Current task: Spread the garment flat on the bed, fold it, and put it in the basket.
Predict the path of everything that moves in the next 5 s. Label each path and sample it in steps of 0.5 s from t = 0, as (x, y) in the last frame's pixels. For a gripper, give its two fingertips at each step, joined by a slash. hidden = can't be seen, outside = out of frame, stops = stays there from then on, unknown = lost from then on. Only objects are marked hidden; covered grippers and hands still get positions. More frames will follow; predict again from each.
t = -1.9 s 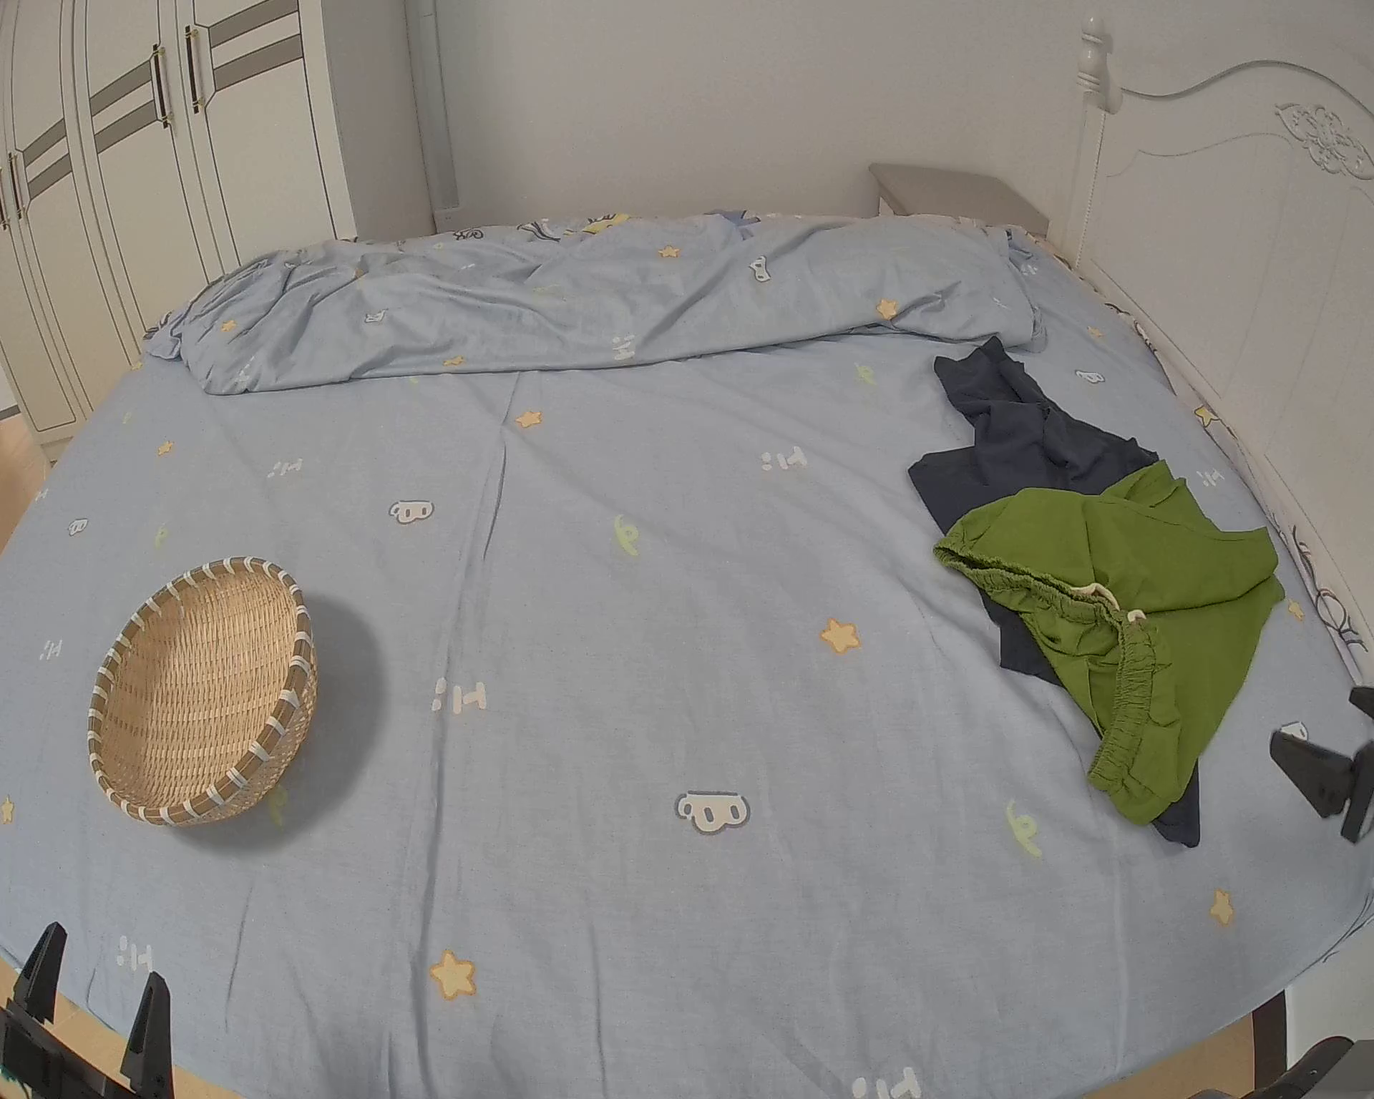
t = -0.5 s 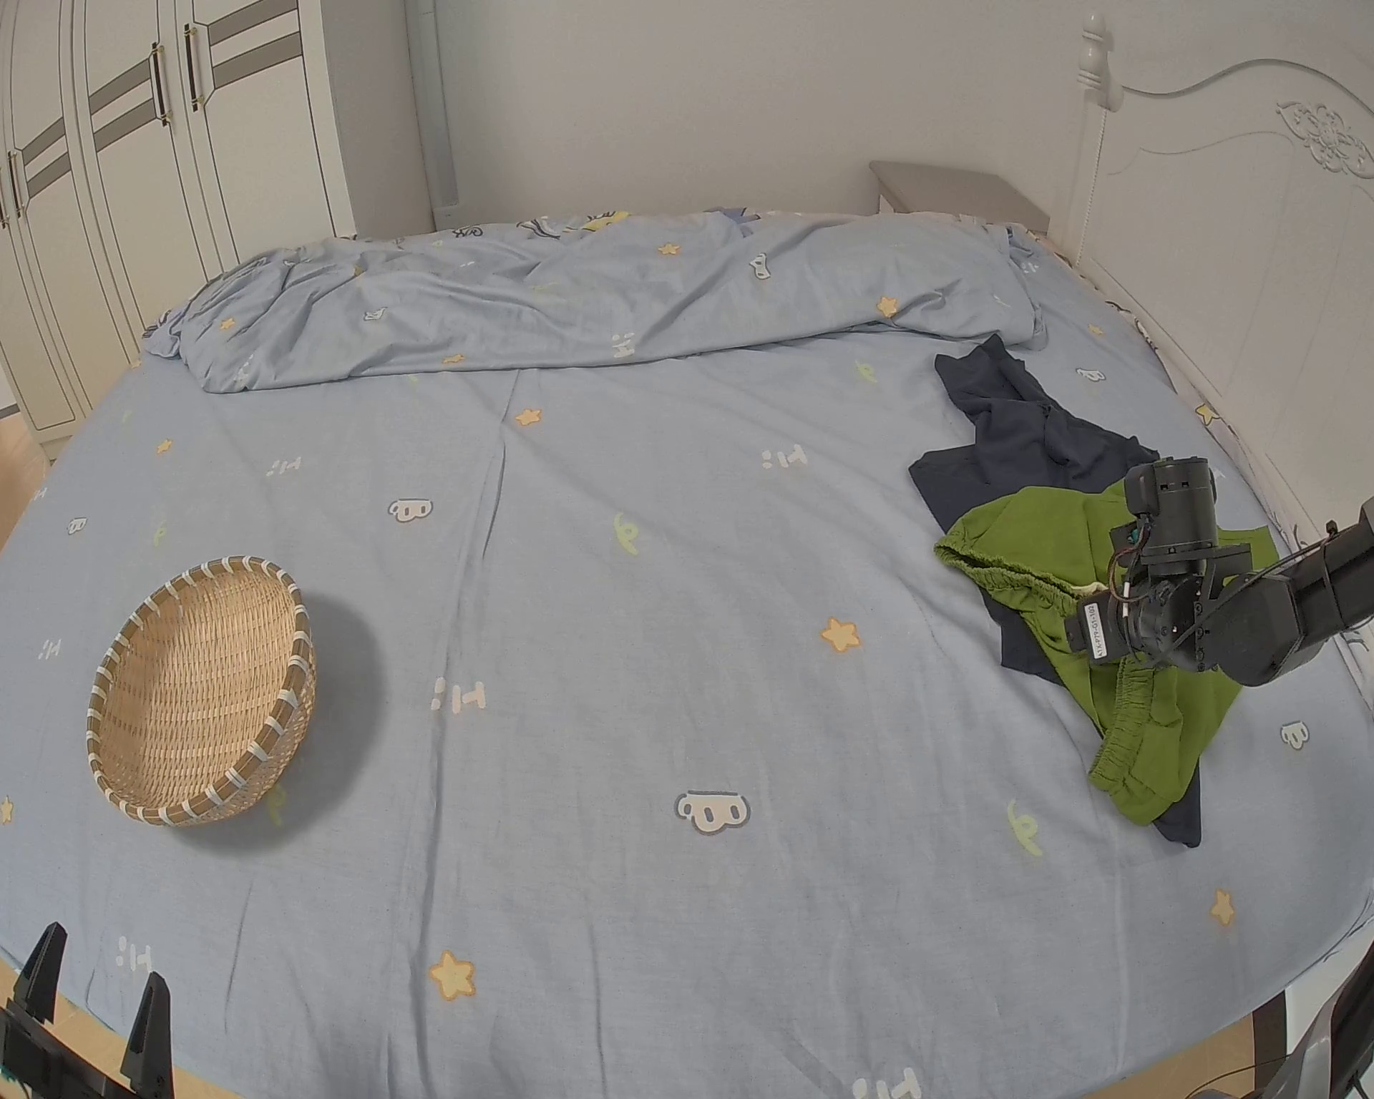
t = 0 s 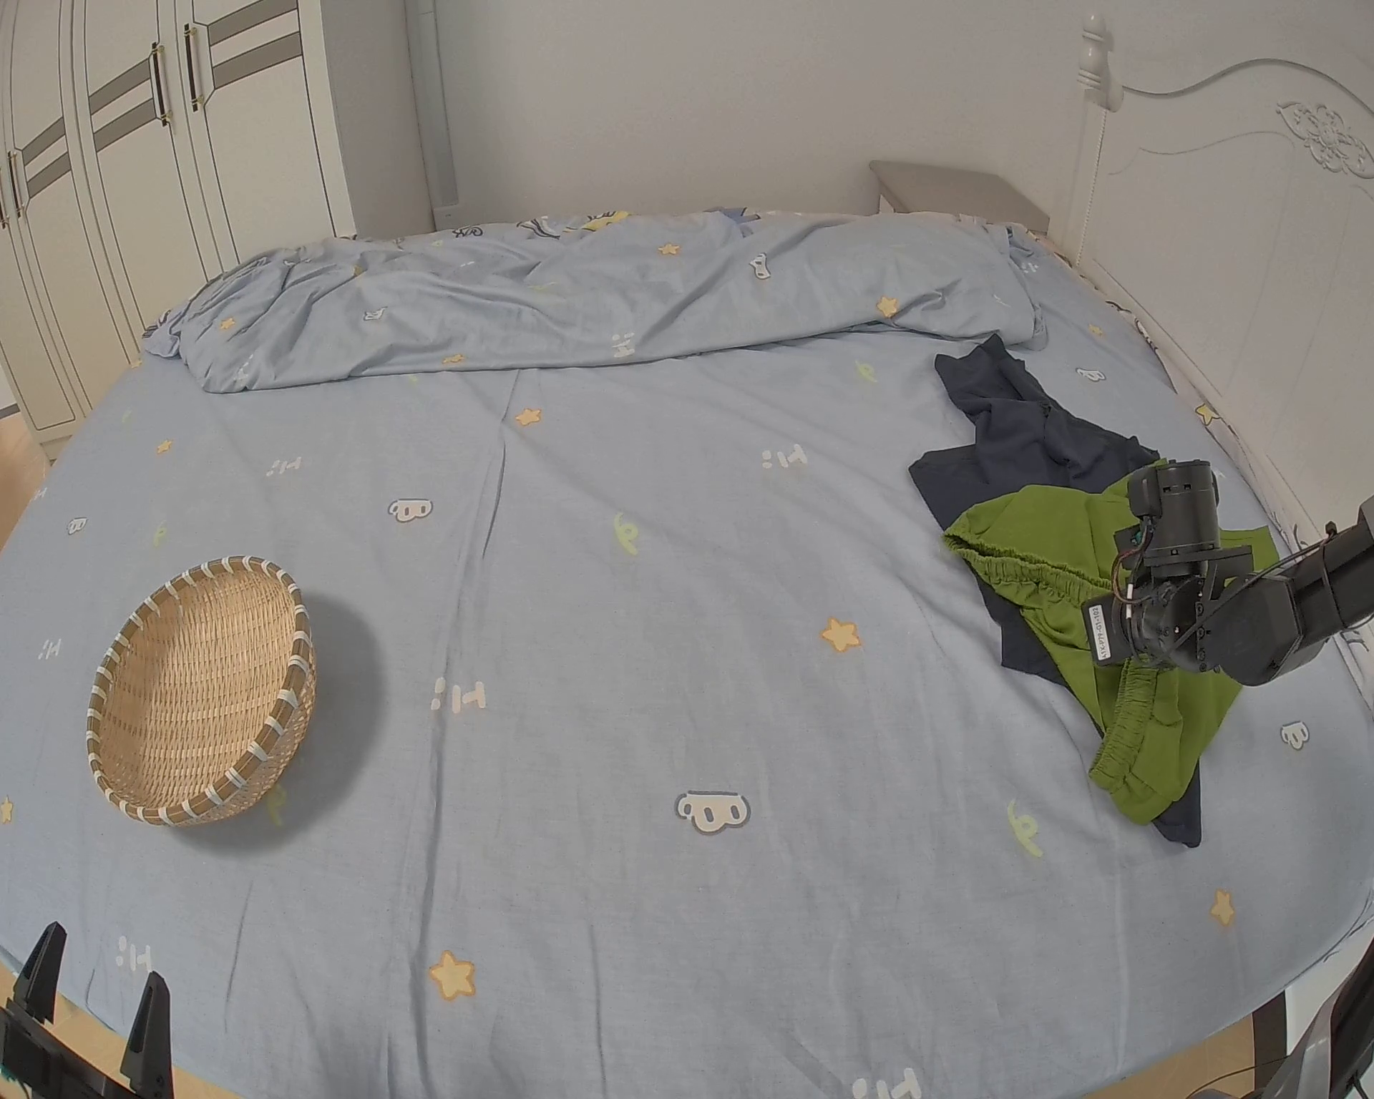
green drawstring shorts: (1127, 612) (1123, 610) (999, 662) (876, 715) (796, 766) (774, 783) stops
robot's left gripper: (63, 923)/(160, 974) (63, 923)/(160, 974) (63, 923)/(160, 974) (63, 923)/(160, 974) (63, 923)/(160, 974) (63, 922)/(160, 974) (64, 923)/(163, 976) (60, 919)/(160, 974) outside/(66, 879) (349, 947)/(414, 1040) (473, 1016)/(553, 1096)
robot's right gripper: (1119, 606)/(1131, 602) (1111, 608)/(1119, 605) (964, 567)/(975, 565) (638, 554)/(654, 553) (616, 622)/(636, 620) (560, 673)/(713, 651) (810, 572)/(935, 588) (946, 599)/(1051, 622) (971, 617)/(1073, 636) (1003, 643)/(1100, 661) (1015, 659)/(1111, 676)

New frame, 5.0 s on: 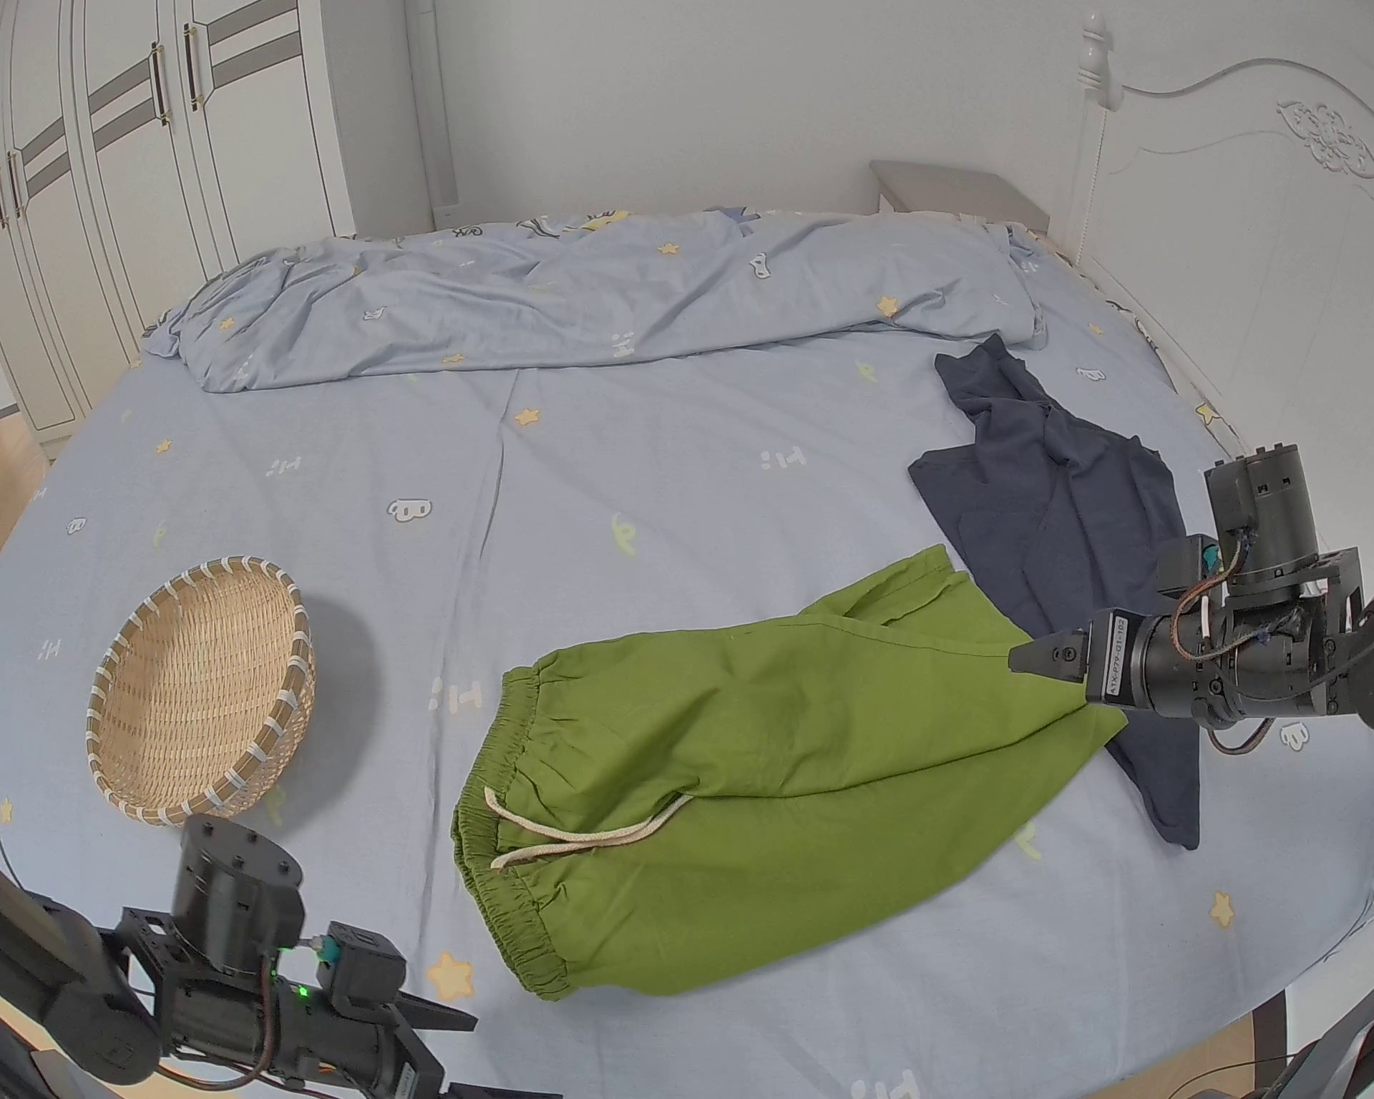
green drawstring shorts: (771, 777) (771, 777) (771, 777) (771, 777) (746, 775) (699, 799) (678, 806) stops
robot's left gripper: (473, 1016)/(553, 1096) (518, 986)/(606, 1065) (541, 959)/(632, 1036) (574, 1002)/(582, 1009) (487, 999)/(495, 1002) (382, 995)/(389, 997) (344, 974)/(350, 976) (333, 938)/(339, 938) (331, 932)/(337, 933) (327, 926)/(332, 926) (319, 920)/(325, 919)
robot's right gripper: (1015, 659)/(1111, 676) (1016, 660)/(1111, 678) (1015, 657)/(1111, 675) (1015, 658)/(1110, 676) (1013, 658)/(1108, 676) (1038, 706)/(1122, 727) (1006, 823)/(1072, 830) (971, 845)/(1033, 849) (956, 865)/(1010, 873) (979, 873)/(1001, 874) (1014, 883)/(1017, 883)

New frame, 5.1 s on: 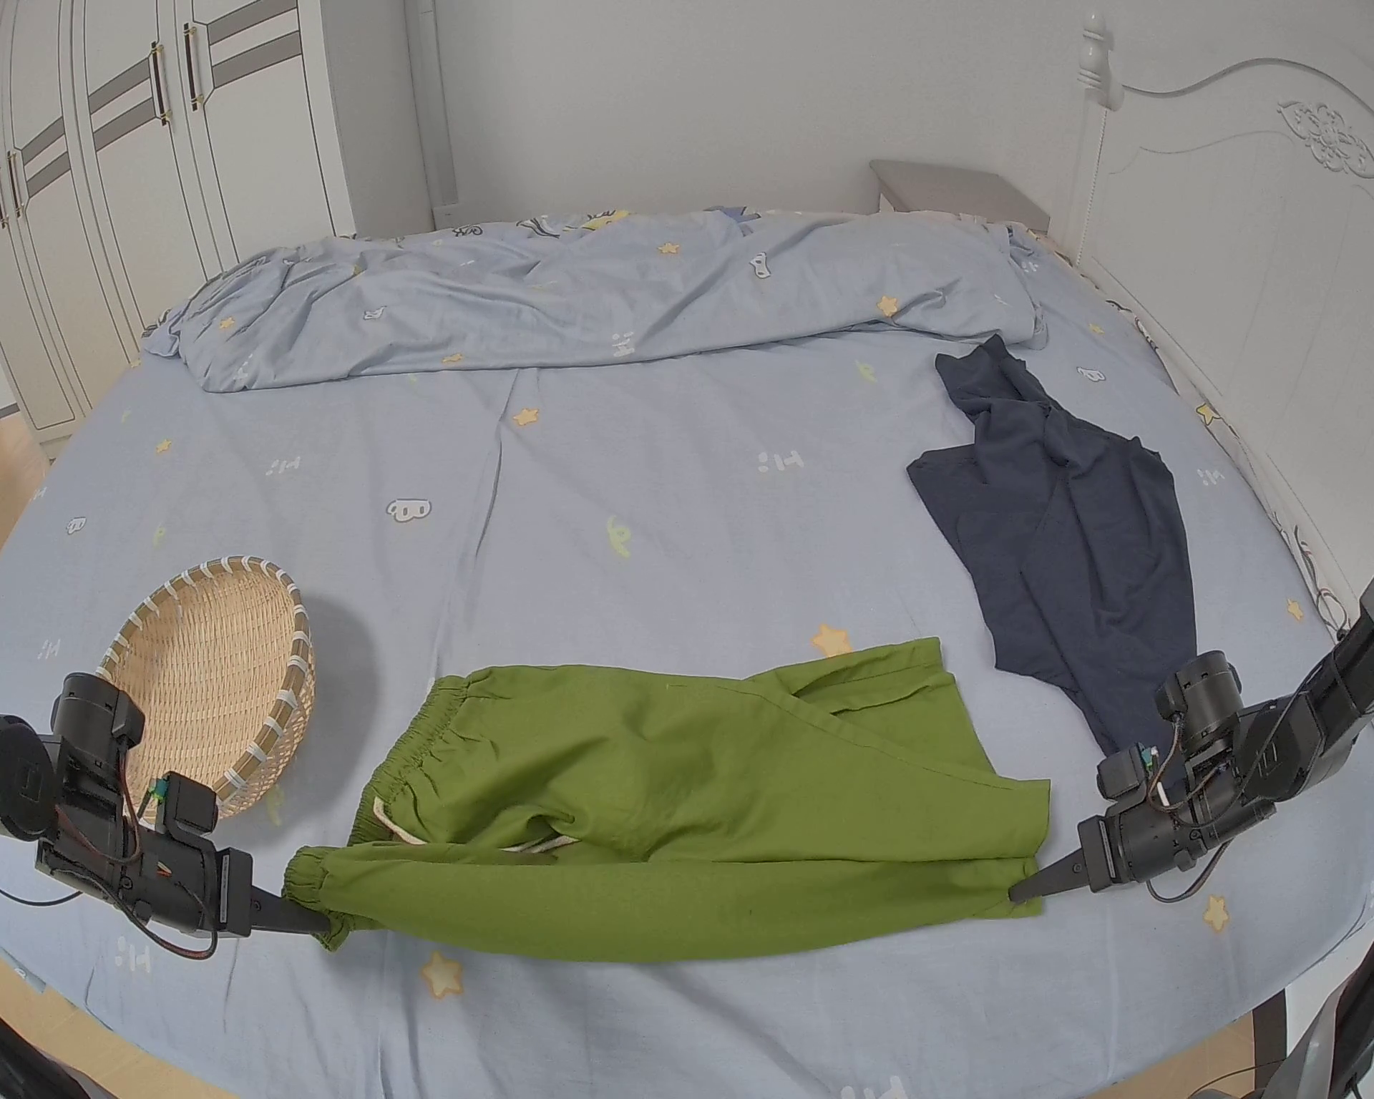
green drawstring shorts: (674, 811) (676, 844) (677, 876) (679, 902) stops
robot's left gripper: (319, 922)/(325, 922) (323, 982)/(328, 983) (320, 1022)/(325, 1022) (315, 1028)/(320, 1028) (321, 1010)/(326, 1010) (325, 1007)/(330, 1008) (311, 1004)/(337, 1006) (272, 981)/(334, 992) (217, 790)/(280, 750) (339, 673)/(412, 633) (418, 690)/(490, 659)
robot's right gripper: (1014, 894)/(1018, 893) (1033, 989)/(1038, 986) (1045, 1010)/(1050, 1008) (1050, 1010)/(1055, 1007) (1049, 1021)/(1054, 1018) (1019, 1041)/(1080, 1007) (1017, 1037)/(1084, 1000) (1019, 1030)/(1085, 993) (1035, 970)/(1101, 936) (1042, 890)/(1108, 867) (1046, 892)/(1112, 872)

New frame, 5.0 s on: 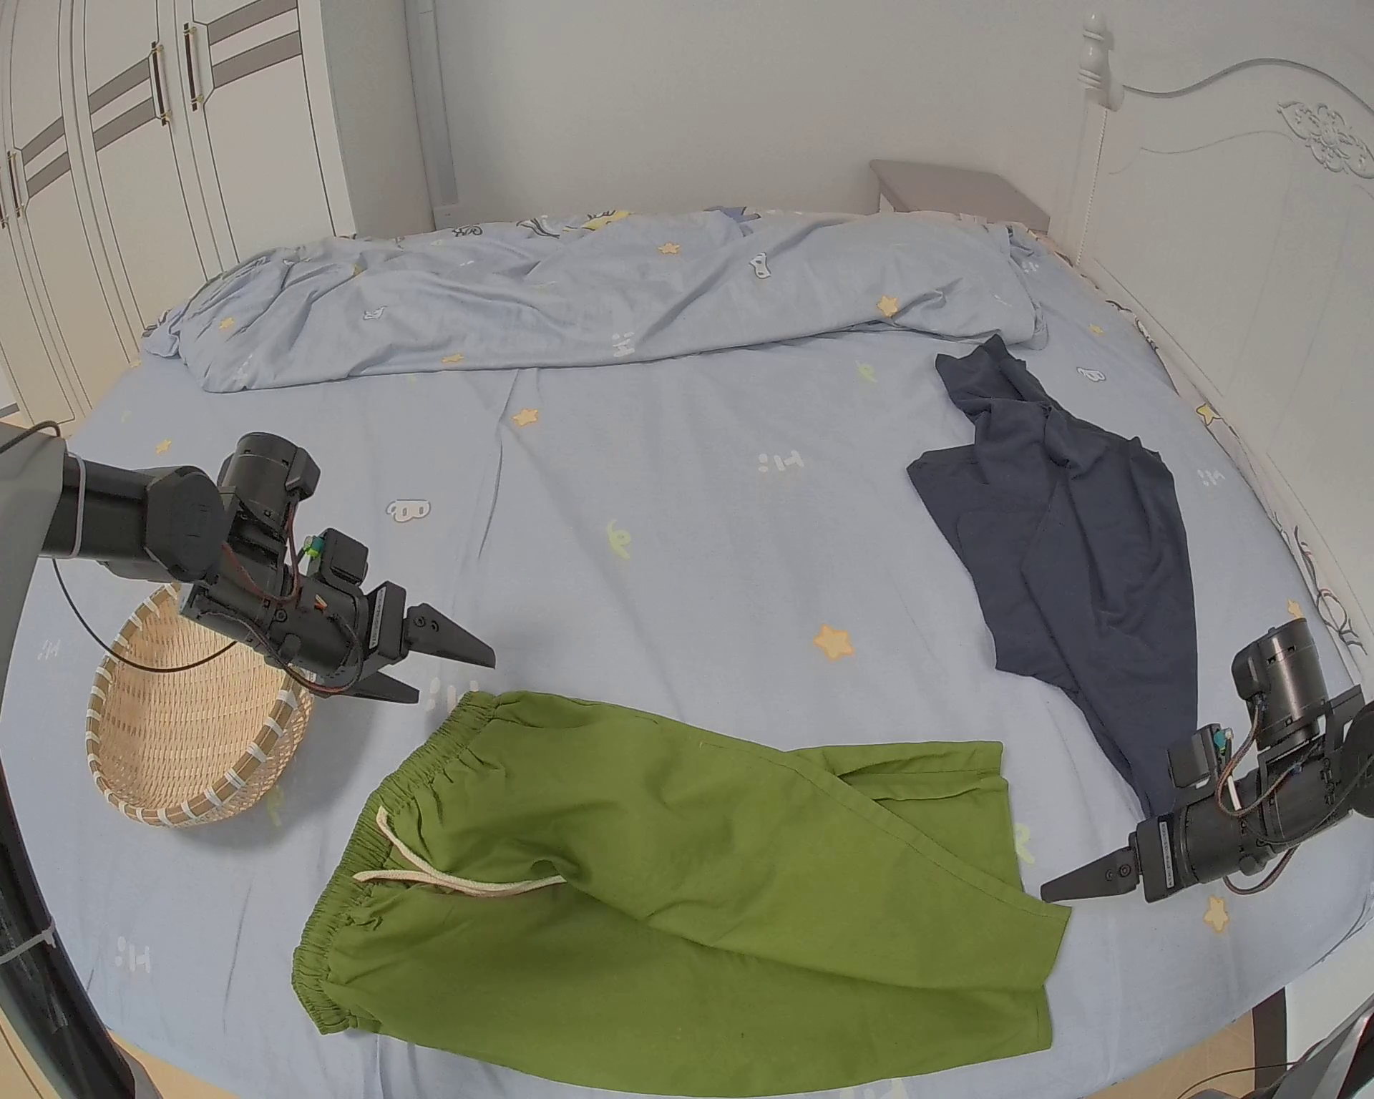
green drawstring shorts: (681, 904) (681, 904) (681, 904) (677, 901) (661, 889) (655, 884) (655, 884) (655, 884) (654, 883) (657, 866) (677, 819)
robot's left gripper: (418, 690)/(490, 659) (443, 712)/(515, 686) (459, 724)/(505, 708) (463, 705)/(469, 703) (413, 655)/(419, 652) (413, 653)/(418, 651) (412, 653)/(418, 650) (412, 653)/(418, 650) (411, 651)/(417, 649) (394, 641)/(399, 638) (368, 613)/(374, 611)
robot's right gripper: (1046, 892)/(1112, 872) (1043, 899)/(1109, 878) (1043, 900)/(1108, 879) (1044, 890)/(1110, 872) (1028, 869)/(1095, 866) (976, 901)/(1046, 898) (967, 880)/(1036, 885) (979, 859)/(1046, 867) (1014, 865)/(1019, 865) (1019, 793)/(1023, 793) (997, 589)/(1003, 589)

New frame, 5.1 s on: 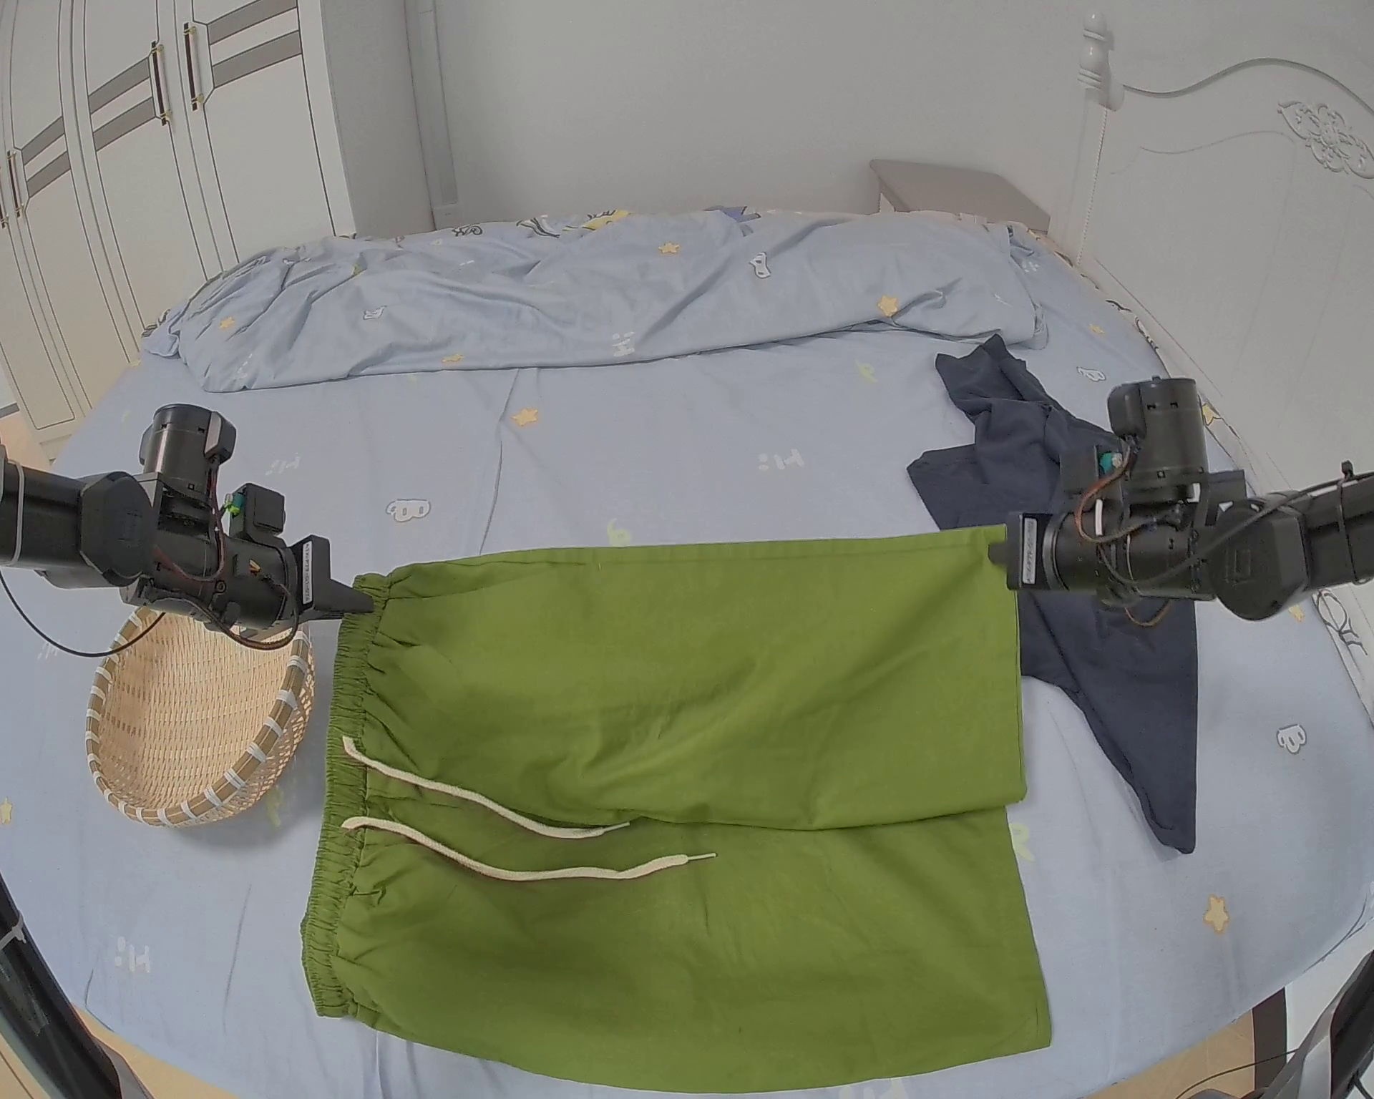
green drawstring shorts: (681, 809) (675, 783) (672, 772) (674, 783) (672, 803) stops
robot's left gripper: (363, 605)/(369, 603) (334, 594)/(339, 592) (337, 575)/(343, 573) (347, 583)/(352, 581) (325, 583)/(397, 564) (330, 575)/(404, 534) (322, 844)/(384, 807) (327, 1002)/(386, 998) (317, 997)/(375, 985) (325, 963)/(381, 944) (349, 965)/(354, 964)
robot's right gripper: (993, 553)/(999, 553) (935, 483)/(941, 483) (914, 455)/(920, 455) (904, 474)/(910, 474) (854, 497)/(945, 488) (895, 507)/(989, 513) (991, 681)/(1083, 690) (1034, 786)/(1123, 785) stops

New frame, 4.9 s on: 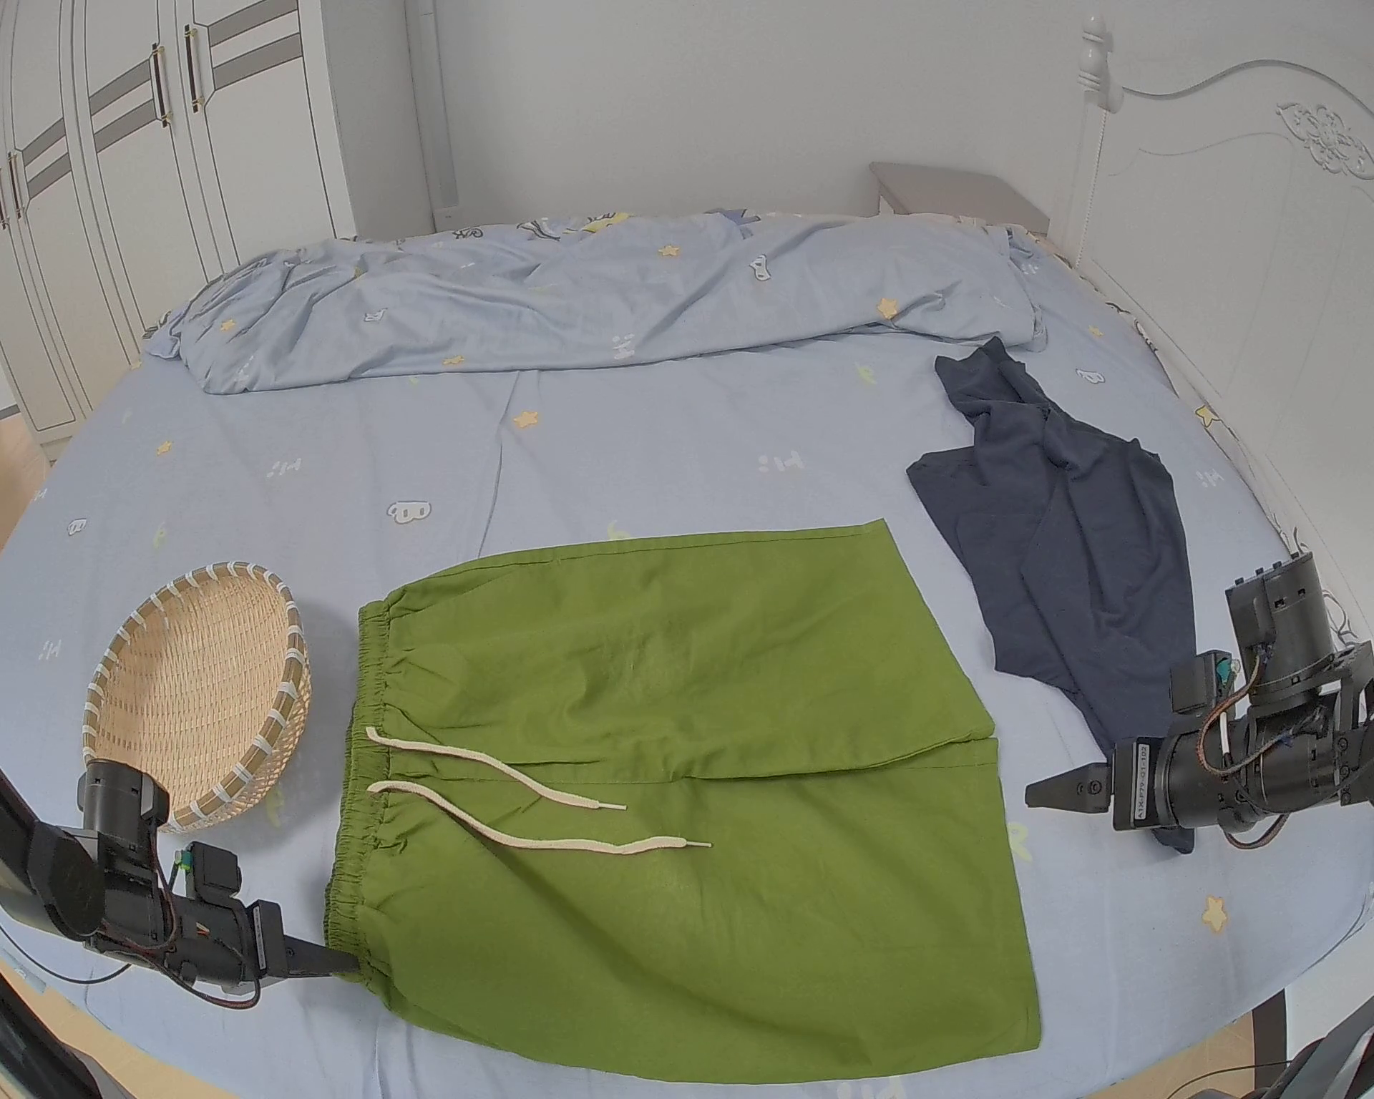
green drawstring shorts: (674, 803) (668, 807) (666, 807) (668, 809) (668, 809) (668, 810) (668, 806) (672, 779) (676, 751) (669, 683) (683, 639)
robot's left gripper: (350, 962)/(355, 960) (315, 969)/(320, 968) (313, 976)/(318, 975) (325, 986)/(331, 985) (324, 984)/(329, 983) (322, 983)/(327, 982) (315, 980)/(320, 979) (312, 968)/(317, 967) (292, 839)/(296, 834) (284, 656)/(290, 651) (309, 593)/(315, 589)
robot's right gripper: (1030, 794)/(1119, 792) (1016, 862)/(1099, 853) (984, 950)/(1049, 945) (975, 1030)/(1036, 1008) (958, 1056)/(1011, 1038) (964, 1052)/(1008, 1039) (1005, 1057)/(1008, 1056) (1020, 1024)/(1024, 1022) (1037, 908)/(1042, 905) (995, 654)/(1002, 652) (952, 482)/(960, 483)

